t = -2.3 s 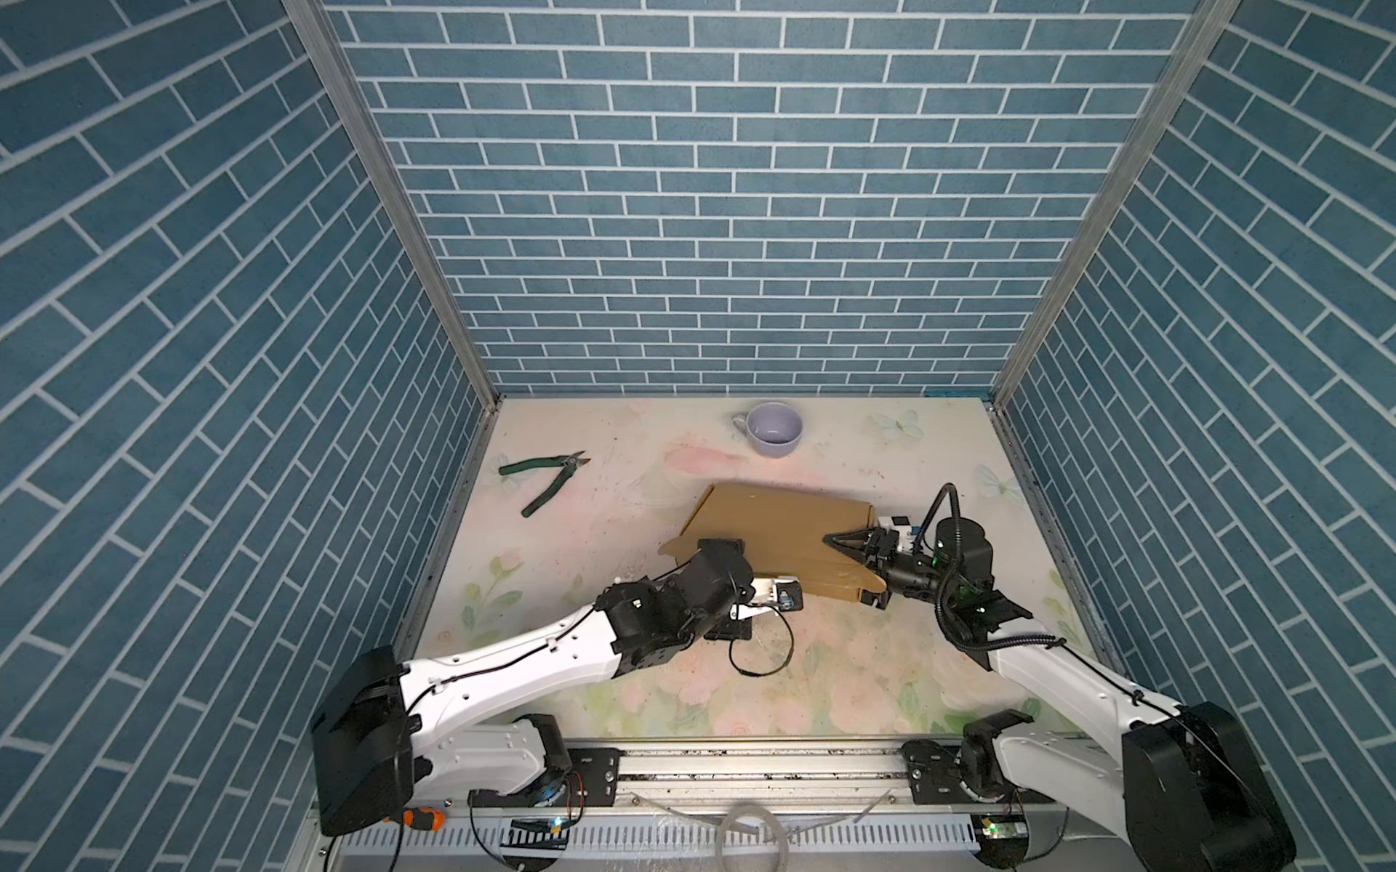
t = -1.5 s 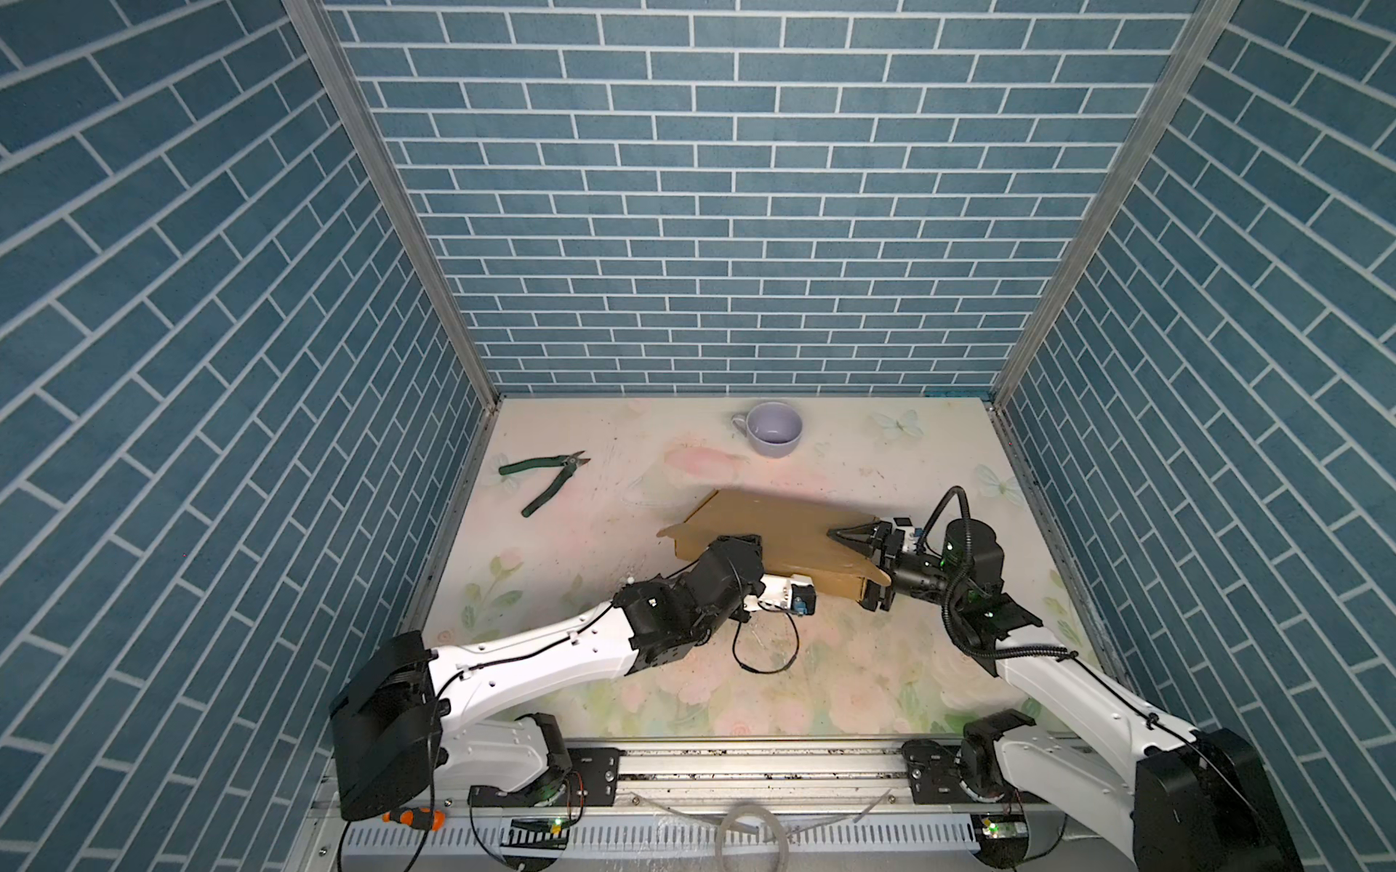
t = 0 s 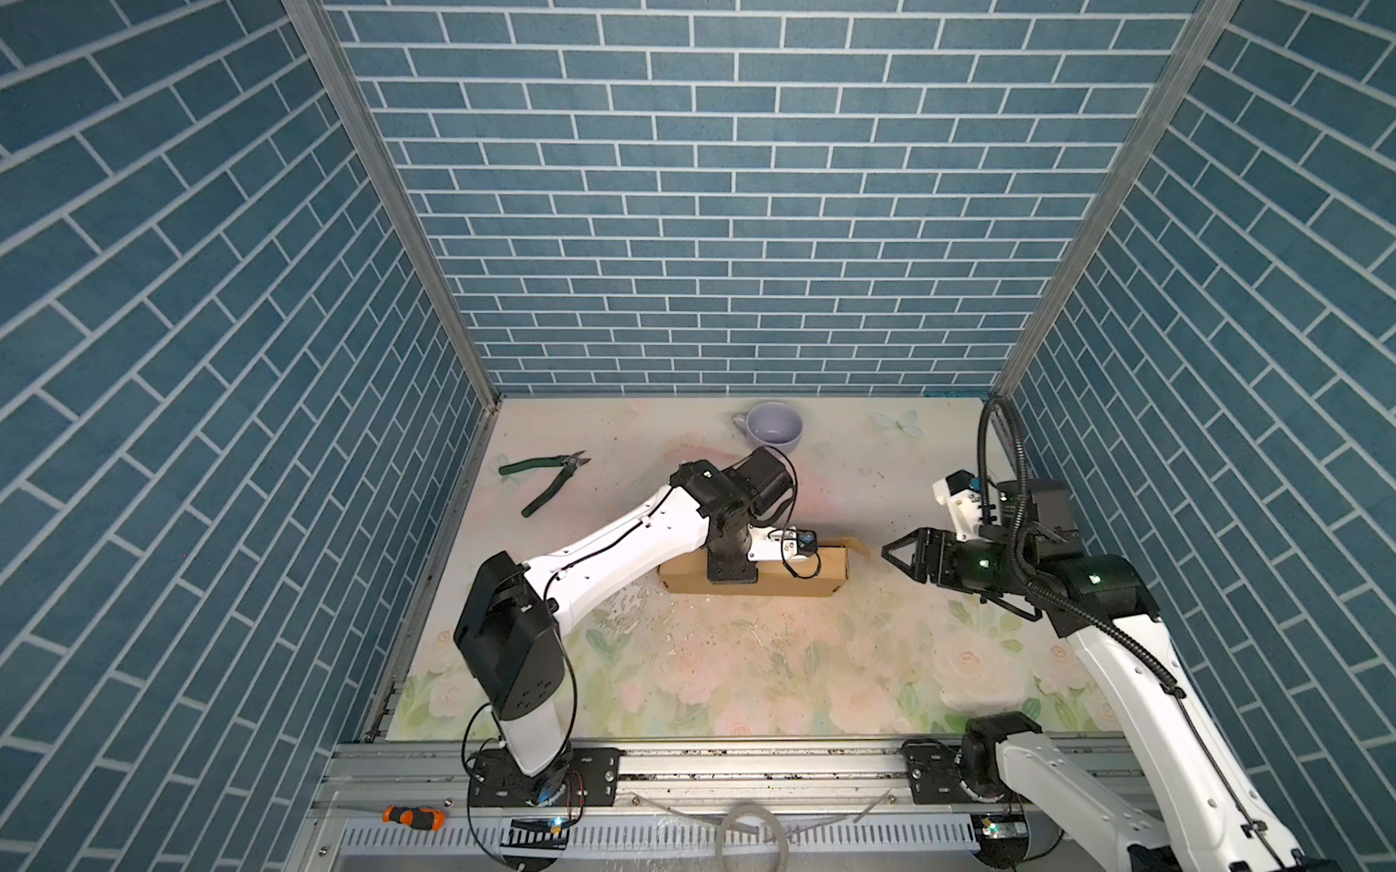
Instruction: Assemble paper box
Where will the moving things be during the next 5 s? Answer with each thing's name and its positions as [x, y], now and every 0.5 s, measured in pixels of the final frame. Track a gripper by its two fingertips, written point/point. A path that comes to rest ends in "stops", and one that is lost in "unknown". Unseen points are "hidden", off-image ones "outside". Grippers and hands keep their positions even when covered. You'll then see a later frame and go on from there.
brown cardboard box: [757, 565] [757, 560] [757, 556] [757, 552] [757, 549] [754, 542] [749, 532] [748, 530] [748, 530] [748, 530] [735, 523]
robot's left gripper: [740, 549]/[740, 581] [742, 543]/[742, 574] [743, 540]/[743, 569] [745, 535]/[744, 565] [745, 534]/[744, 564] [742, 525]/[742, 551] [740, 514]/[740, 538] [740, 512]/[741, 536] [741, 511]/[740, 537] [740, 511]/[739, 537] [727, 501]/[728, 540]
robot's right gripper: [884, 551]/[912, 558] [856, 550]/[875, 544] [858, 534]/[871, 528] [855, 534]/[855, 533] [852, 533]/[852, 533] [847, 526]/[848, 526] [839, 505]/[865, 476] [812, 513]/[824, 477] [802, 525]/[810, 494] stops

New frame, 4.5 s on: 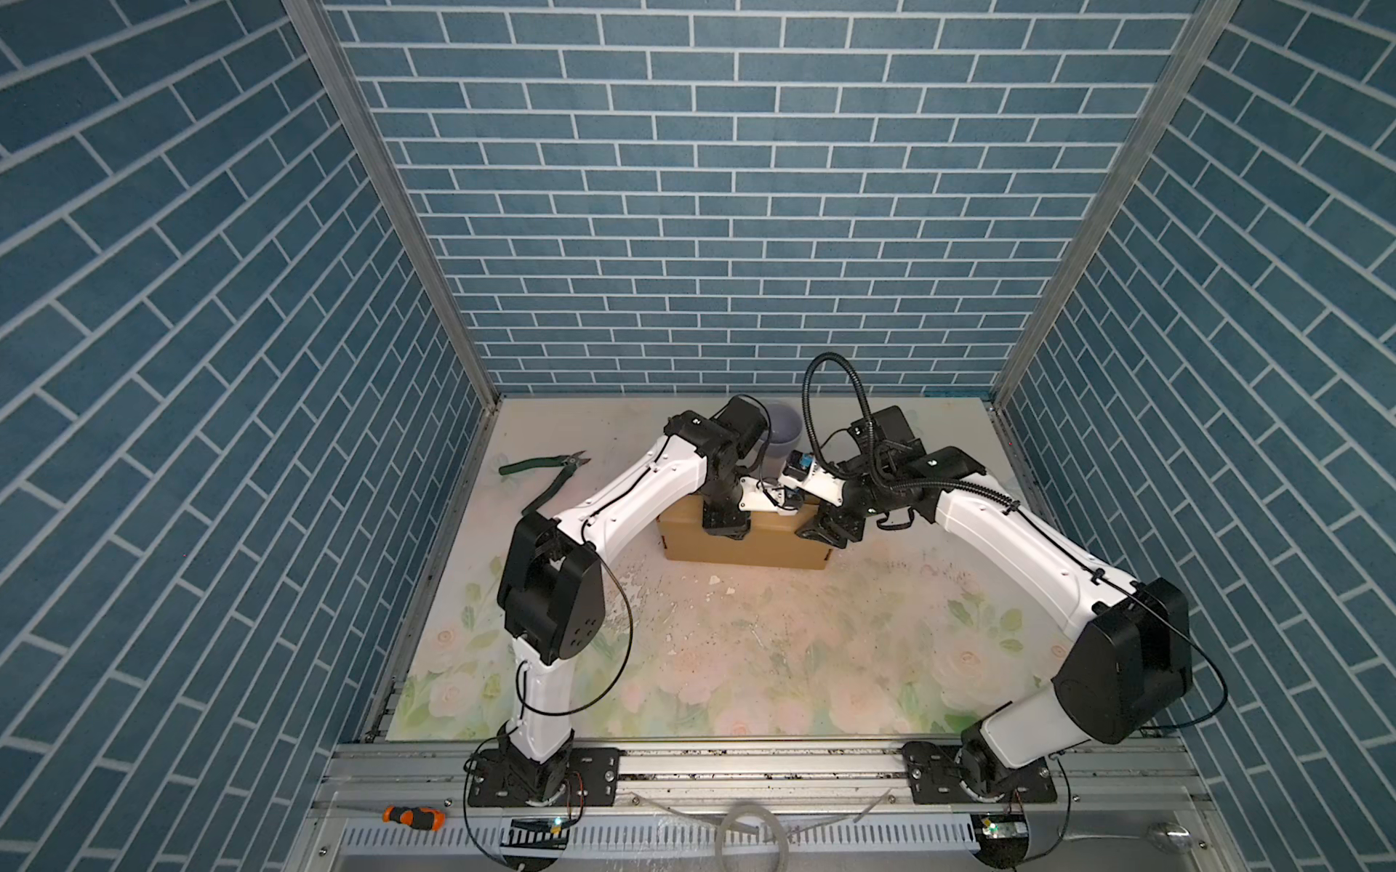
brown cardboard box: [748, 530] [735, 523] [730, 521] [735, 525] [734, 524] [728, 523] [732, 521] [736, 516] [748, 502] stops
robot's left gripper: [740, 511]/[739, 537] [727, 501]/[728, 540] [721, 500]/[723, 532] [733, 501]/[735, 530] [735, 501]/[736, 530] [724, 494]/[726, 534] [685, 494]/[692, 537] [672, 496]/[677, 527] [681, 491]/[686, 518] stops
robot's right gripper: [798, 535]/[806, 499] [795, 526]/[800, 495] [804, 528]/[811, 490] [808, 535]/[819, 486] [803, 528]/[812, 483] [800, 530]/[806, 495] [802, 528]/[806, 499] [804, 528]/[811, 490] [834, 499]/[858, 461] [847, 459]/[867, 447] [833, 463]/[846, 456]

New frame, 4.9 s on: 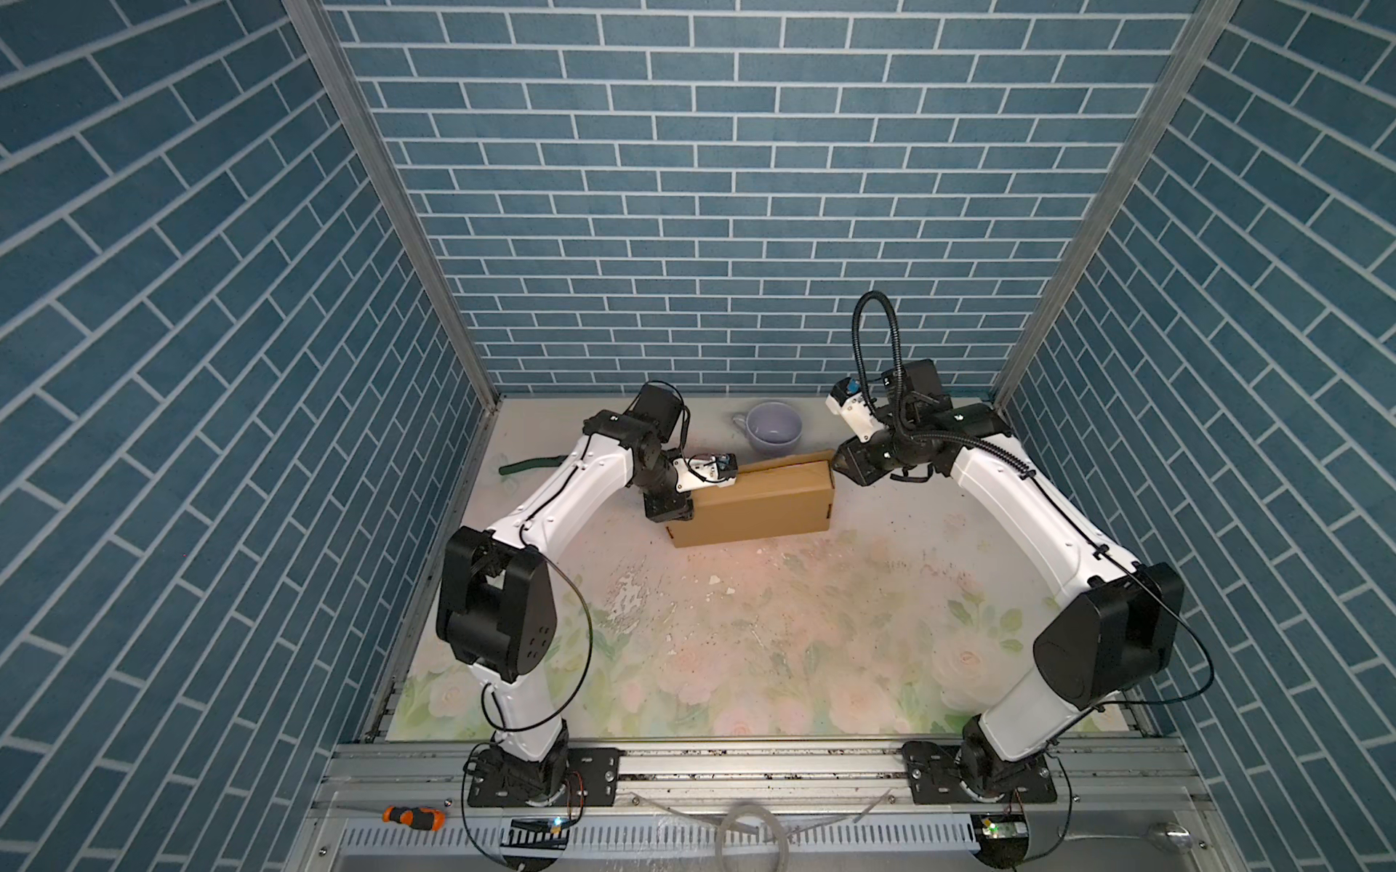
robot's left gripper: [685, 491]/[689, 517] [686, 492]/[690, 517] [687, 491]/[690, 517] [688, 492]/[691, 517] [685, 485]/[690, 518] [687, 484]/[692, 516] [688, 485]/[692, 516] [691, 481]/[696, 512] [691, 476]/[697, 511] [696, 464]/[705, 507] [678, 434]/[697, 475]
robot's right gripper: [834, 464]/[848, 456] [840, 461]/[857, 452] [836, 467]/[847, 461] [839, 467]/[840, 467] [837, 467]/[838, 467] [833, 470]/[834, 470] [834, 484]/[835, 484] [833, 483]/[833, 483] [832, 488]/[832, 488] [834, 498]/[835, 498] [834, 498]/[835, 499]

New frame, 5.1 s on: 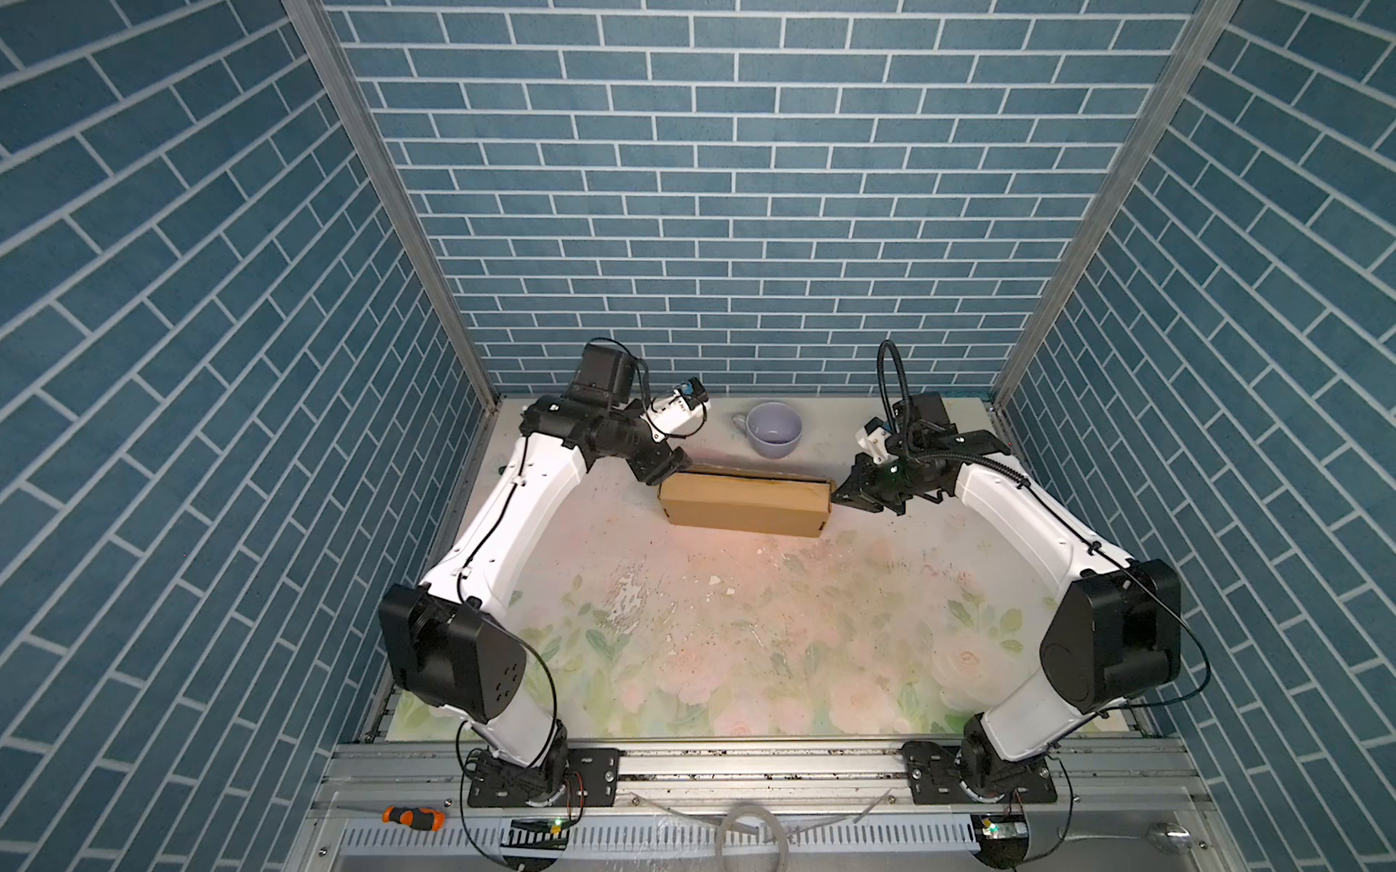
brown cardboard box: [746, 501] [747, 487] [748, 472] [749, 467] stops
robot's left gripper: [668, 431]/[688, 462] [615, 456]/[651, 468] [634, 480]/[665, 482] [653, 485]/[673, 485] [657, 480]/[675, 478] [662, 474]/[678, 471] [668, 469]/[677, 467] [671, 471]/[677, 470] [671, 502]/[680, 500] [664, 526]/[684, 521] [650, 493]/[676, 492]
robot's right gripper: [834, 498]/[834, 498] [833, 495]/[833, 495] [832, 497]/[833, 497] [841, 479]/[855, 489] [818, 490]/[842, 503] [812, 501]/[824, 508] [814, 497]/[821, 501] [817, 497]/[821, 500] [826, 511]/[835, 516] [826, 527]/[842, 534] [847, 492]/[869, 499]

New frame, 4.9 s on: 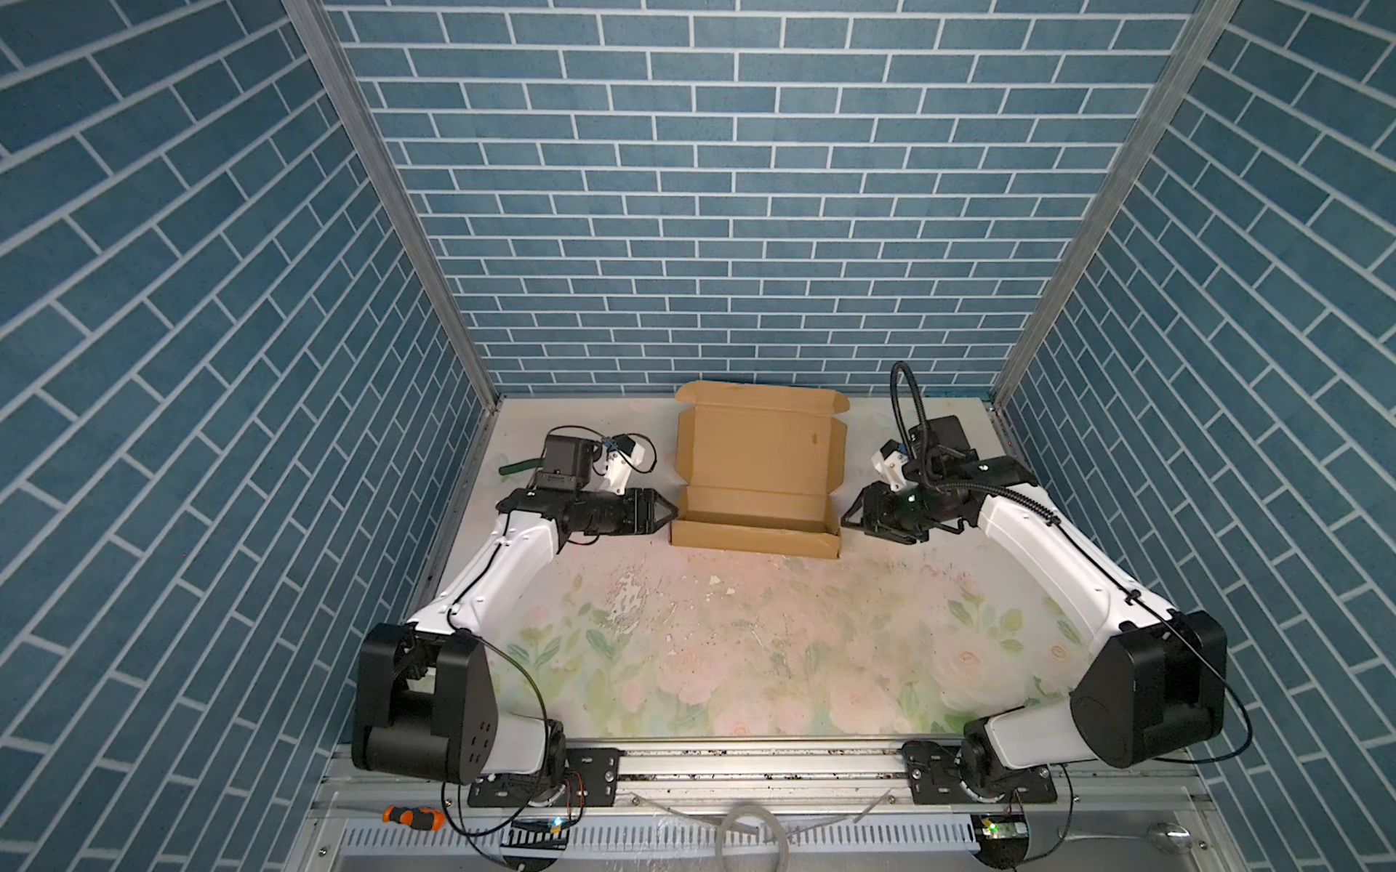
brown cardboard box: [759, 469] [759, 469] [757, 490] [757, 493] [757, 493] [757, 493] [760, 494] [762, 494] [760, 493] [755, 509] [751, 527]
robot's left gripper: [651, 513]/[677, 511] [604, 437]/[655, 438] [572, 417]/[615, 411] [609, 370]/[652, 377] [661, 401]/[699, 419] [667, 443]/[689, 453] [677, 445]/[681, 446] [676, 447]/[677, 447] [675, 446]/[676, 446] [671, 468]/[672, 468] [668, 495]/[669, 495]
robot's right gripper: [843, 521]/[865, 528] [783, 490]/[803, 491] [777, 580]/[796, 574] [812, 440]/[848, 436] [827, 424]/[862, 416] [831, 460]/[857, 455] [837, 458]/[849, 457] [847, 453]/[876, 449] [846, 451]/[854, 450] [842, 469]/[842, 469] [838, 501]/[838, 501]

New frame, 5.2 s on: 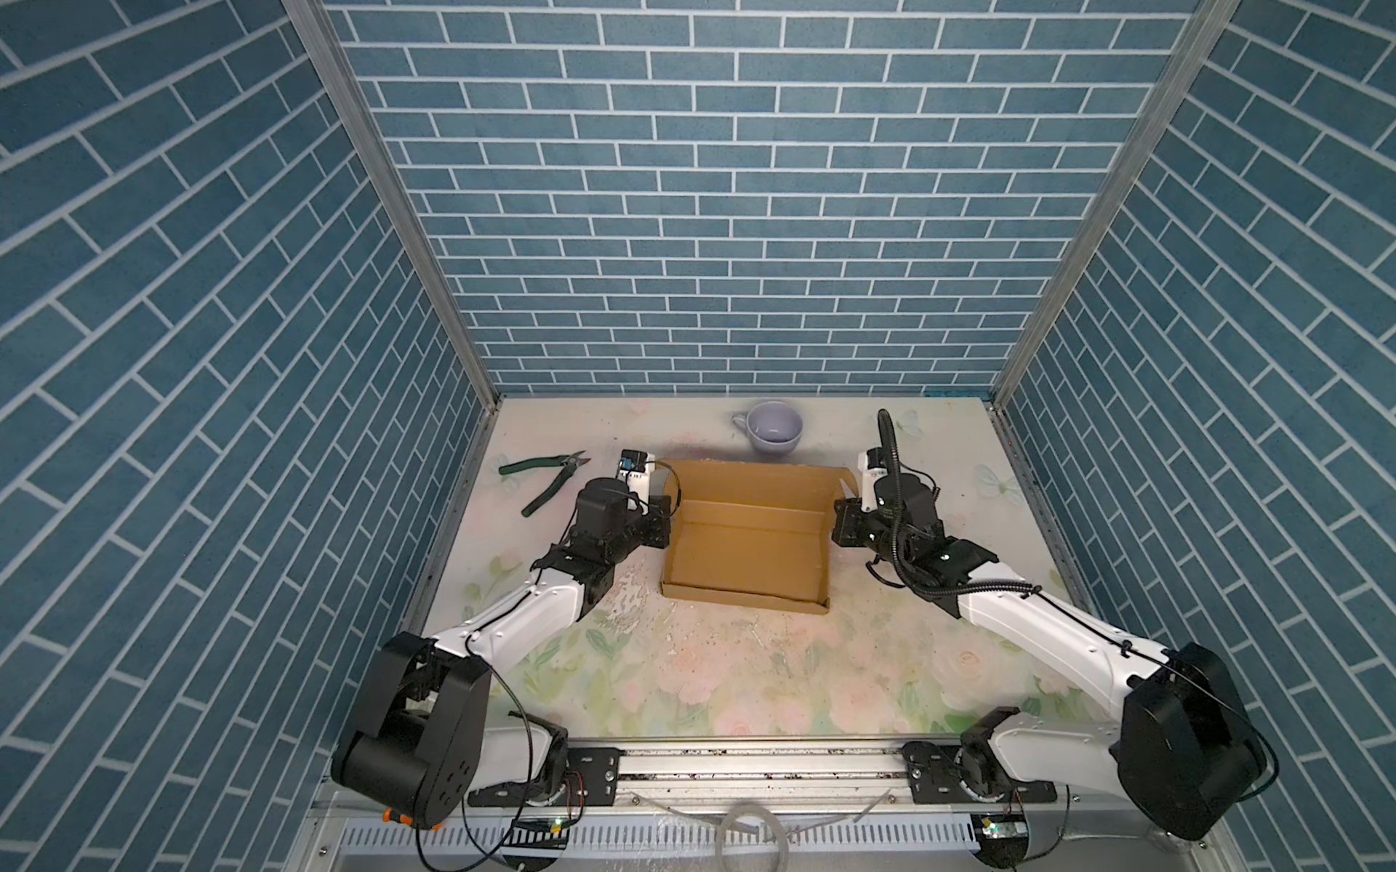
brown cardboard box: [750, 534] [750, 541] [754, 541] [755, 545] [753, 557] [758, 559] [761, 553] [763, 545] [762, 557] [761, 565] [751, 565]
robot's left gripper: [669, 501]/[670, 501] [668, 516]/[670, 517] [672, 519]/[673, 519] [675, 521]/[676, 522] [675, 525]/[676, 525] [677, 527]/[678, 527] [679, 526]/[680, 527] [679, 527]/[681, 527] [677, 532]/[679, 532] [676, 535]/[677, 535] [664, 551]/[674, 553]
robot's right gripper: [835, 504]/[836, 504] [830, 505]/[831, 505] [834, 502]/[834, 502] [833, 492]/[834, 493] [837, 529]/[838, 530] [838, 559]/[862, 561] [839, 536]/[840, 536] [830, 526]/[830, 526] [831, 553]/[848, 553] [869, 548]/[889, 547] [790, 549]/[805, 549]

